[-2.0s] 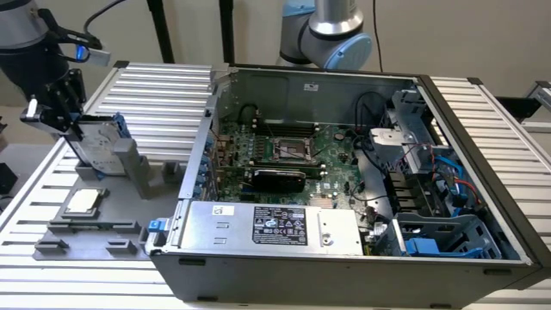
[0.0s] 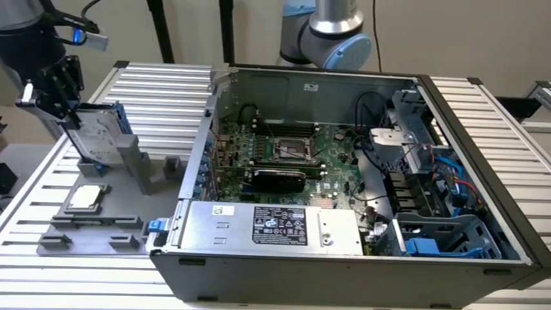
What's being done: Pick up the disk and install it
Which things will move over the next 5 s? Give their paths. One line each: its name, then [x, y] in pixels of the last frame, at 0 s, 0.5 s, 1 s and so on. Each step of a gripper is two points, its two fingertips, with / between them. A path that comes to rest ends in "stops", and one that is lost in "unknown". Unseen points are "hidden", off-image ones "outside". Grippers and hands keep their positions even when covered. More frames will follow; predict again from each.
hard disk in blue caddy: [102, 137] [100, 131] [97, 125] [94, 117] [91, 108] [92, 100] [98, 92] [103, 84] [109, 77] [117, 70] [128, 65]
gripper: [77, 124]/[77, 124] [73, 118]/[73, 118] [69, 110]/[69, 110] [65, 102]/[65, 102] [61, 93]/[61, 93] [59, 84]/[59, 84] [62, 76]/[62, 76] [71, 67]/[71, 67] [80, 59]/[80, 59] [90, 50]/[90, 50] [100, 43]/[100, 43]

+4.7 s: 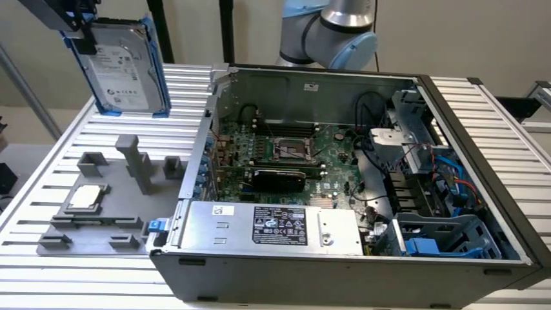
hard disk in blue caddy: [121, 68] [133, 62] [146, 59] [158, 58] [170, 60] [183, 63] [196, 67] [210, 72] [225, 77] [241, 82] [258, 85]
gripper: [94, 47]/[94, 47] [105, 40]/[105, 40] [116, 36]/[116, 36] [130, 34]/[130, 34] [141, 37]/[141, 37] [153, 40]/[153, 40] [166, 45]/[166, 45] [180, 50]/[180, 50] [194, 56]/[194, 56] [212, 59]/[212, 59] [231, 62]/[231, 62]

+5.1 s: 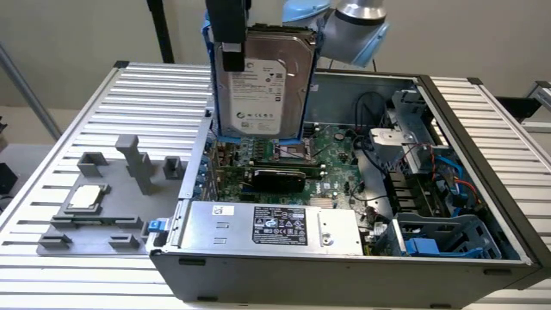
hard disk in blue caddy: [262, 85] [281, 88] [301, 91] [319, 94] [336, 97] [360, 101] [379, 108] [395, 116] [411, 125] [428, 133] [445, 143]
gripper: [235, 63]/[235, 63] [254, 66]/[254, 66] [275, 69]/[275, 69] [295, 72]/[295, 72] [315, 75]/[315, 75] [336, 78]/[336, 78] [353, 83]/[353, 83] [370, 91]/[370, 91] [386, 100]/[386, 100] [403, 110]/[403, 110] [421, 121]/[421, 121]

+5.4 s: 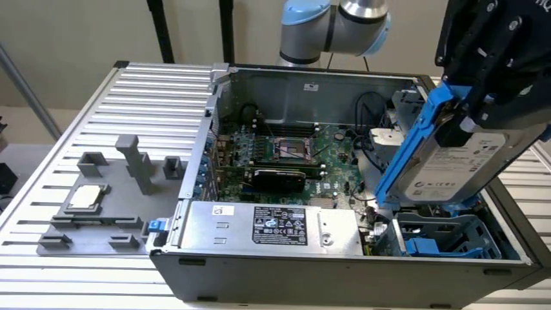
hard disk in blue caddy: [460, 151] [473, 157] [485, 162] [495, 165] [495, 165] [495, 165] [495, 165] [490, 172] [485, 178] [479, 184] [474, 189]
gripper: [443, 132]/[443, 132] [466, 139]/[466, 139] [488, 142]/[488, 142] [496, 145]/[496, 145] [496, 145]/[496, 145] [496, 145]/[496, 145] [496, 145]/[496, 145] [492, 150]/[492, 150] [486, 157]/[486, 157] [481, 164]/[481, 164] [478, 169]/[478, 169]

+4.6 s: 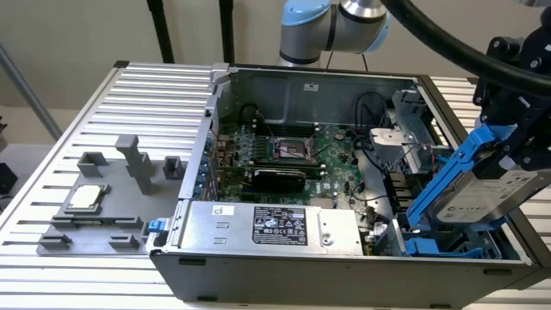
hard disk in blue caddy: [478, 185] [474, 190] [469, 195] [465, 200] [461, 205] [456, 210] [454, 212] [452, 214] [450, 216] [447, 219] [444, 223]
gripper: [480, 165]/[480, 165] [478, 170]/[478, 170] [473, 176]/[473, 176] [468, 181]/[468, 181] [463, 185]/[463, 185] [457, 190]/[457, 190] [451, 191]/[451, 191] [445, 192]/[445, 192] [441, 195]/[441, 195] [439, 198]/[439, 198] [436, 201]/[436, 201]

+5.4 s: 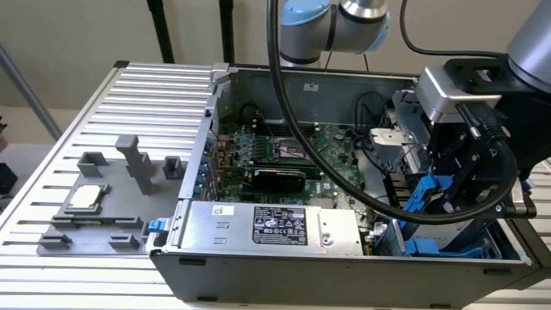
hard disk in blue caddy: [442, 226] [440, 228] [437, 232] [433, 237] [429, 242] [425, 247] stops
gripper: [434, 204]/[434, 204] [432, 207]/[432, 207] [431, 208]/[431, 208] [431, 208]/[431, 208] [423, 173]/[451, 237] [423, 173]/[451, 237] [423, 173]/[451, 237] [423, 173]/[451, 237] [430, 208]/[430, 208] [438, 203]/[438, 203] [457, 194]/[457, 194]

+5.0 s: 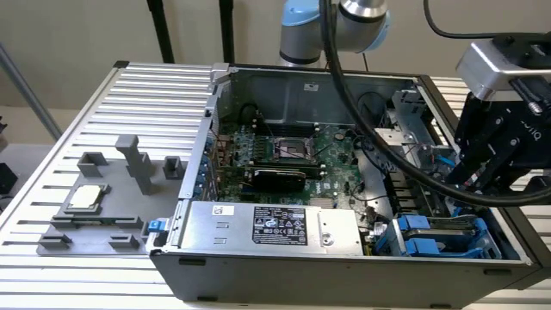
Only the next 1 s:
gripper: [457, 194]/[457, 194] [476, 194]/[476, 194] [486, 196]/[486, 196]

